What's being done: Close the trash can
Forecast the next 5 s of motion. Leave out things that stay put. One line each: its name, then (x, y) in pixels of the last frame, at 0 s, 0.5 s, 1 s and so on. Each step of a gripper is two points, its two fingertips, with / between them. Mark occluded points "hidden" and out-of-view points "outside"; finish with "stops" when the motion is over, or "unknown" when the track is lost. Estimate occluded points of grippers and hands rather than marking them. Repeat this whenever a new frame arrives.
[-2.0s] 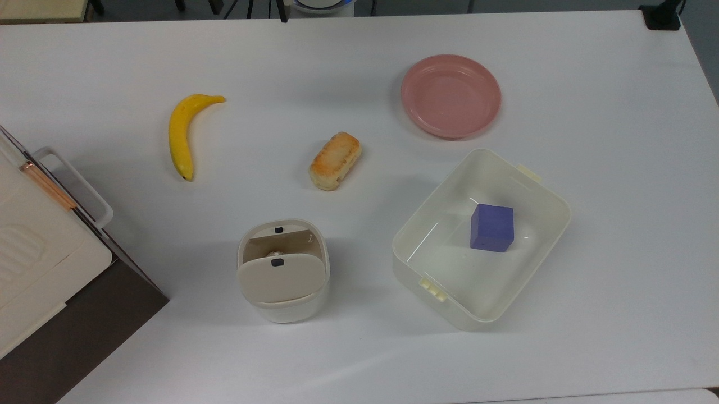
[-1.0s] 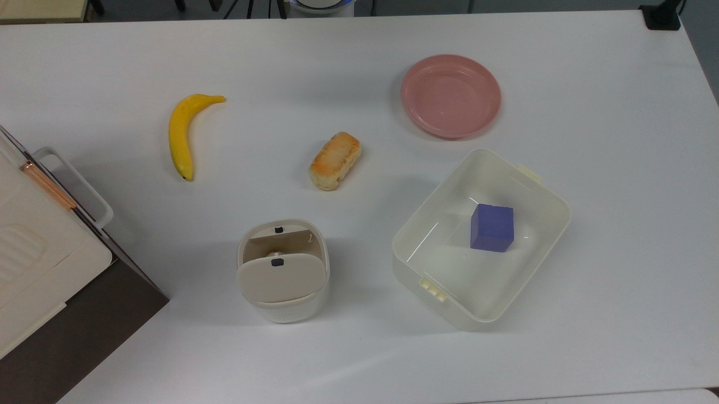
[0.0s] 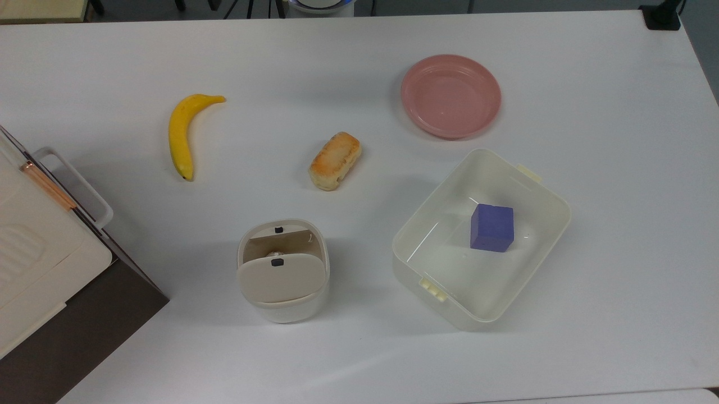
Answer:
gripper: (220, 13)/(281, 19) (219, 12)/(281, 19) (218, 12)/(280, 19) (220, 17)/(280, 24) (238, 77)/(259, 80) (241, 102)/(242, 102) (258, 177)/(259, 177) (265, 232)/(265, 232) (274, 262)/(274, 262) (275, 270)/(276, 270) (276, 278)/(276, 278)

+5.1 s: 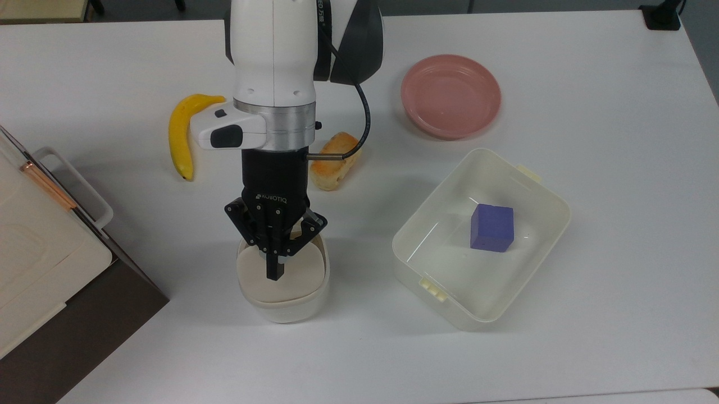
gripper: (275, 278)/(276, 278) (270, 265)/(270, 265) (265, 246)/(265, 246) (258, 241)/(258, 241) (260, 239)/(261, 239) (262, 237)/(262, 237) (263, 236)/(263, 236) (255, 206)/(256, 206) (241, 136)/(242, 137) (242, 58)/(242, 58) (247, 20)/(247, 20)

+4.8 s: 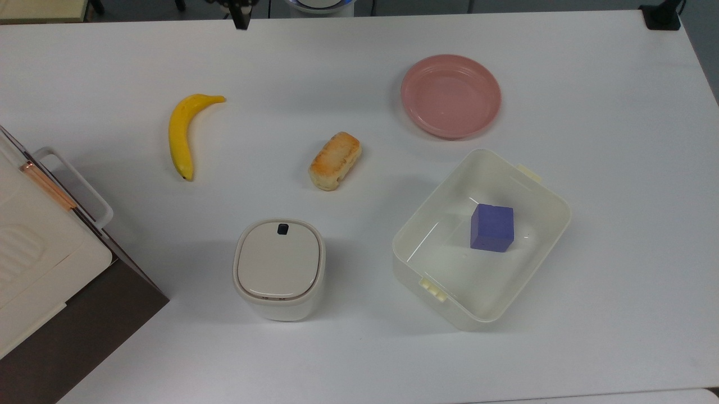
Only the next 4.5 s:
gripper: (244, 30)/(244, 30) (245, 5)/(245, 5) (249, 4)/(249, 4) outside outside outside outside outside outside/(251, 3) outside/(254, 5)

